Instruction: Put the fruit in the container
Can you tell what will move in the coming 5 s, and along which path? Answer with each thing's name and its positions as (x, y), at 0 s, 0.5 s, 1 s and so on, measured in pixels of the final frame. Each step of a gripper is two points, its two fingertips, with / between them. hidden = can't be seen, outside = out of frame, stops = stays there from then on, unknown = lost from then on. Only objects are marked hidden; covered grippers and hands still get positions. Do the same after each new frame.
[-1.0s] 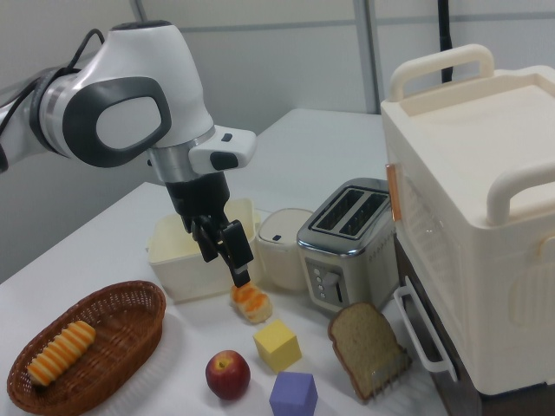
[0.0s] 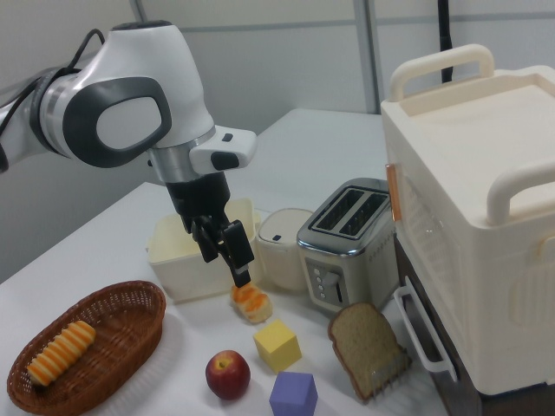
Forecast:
red apple: (228, 374) (228, 374) (228, 374) (228, 374) (228, 374) (227, 374) (226, 369) (227, 332) (228, 295) (224, 269) (219, 249)
gripper: (244, 283)/(215, 261) (237, 300)/(211, 273) (227, 331)/(207, 301) (236, 360)/(216, 329) (242, 371)/(222, 341) (238, 372)/(217, 343) (237, 381)/(216, 352) (235, 383)/(218, 357) (243, 325)/(232, 298) (225, 241)/(215, 218) (231, 226)/(218, 207)

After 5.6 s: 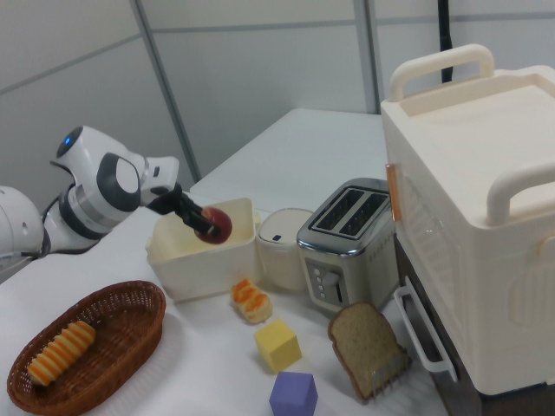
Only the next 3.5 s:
red apple: (212, 225) (226, 242) (236, 256) (235, 262) (235, 265) hidden hidden hidden
cream plastic container: (205, 250) (205, 250) (204, 251) (199, 259) (195, 265) stops
brown wicker basket: (88, 348) (88, 348) (85, 350) (76, 357) (70, 362) stops
long striped bread roll: (62, 353) (62, 353) (60, 354) (51, 360) (45, 365) stops
small orange-topped bun: (251, 301) (251, 301) (251, 302) (251, 309) (251, 314) stops
yellow banana: hidden hidden (198, 263) (197, 267) (193, 275) (188, 283) stops
gripper: (218, 231)/(205, 215) (215, 242)/(201, 227) (216, 243)/(199, 226) (227, 260)/(215, 244) (227, 275)/(210, 265) (220, 260)/(203, 250) (233, 272)/(209, 256) (241, 282)/(217, 259)

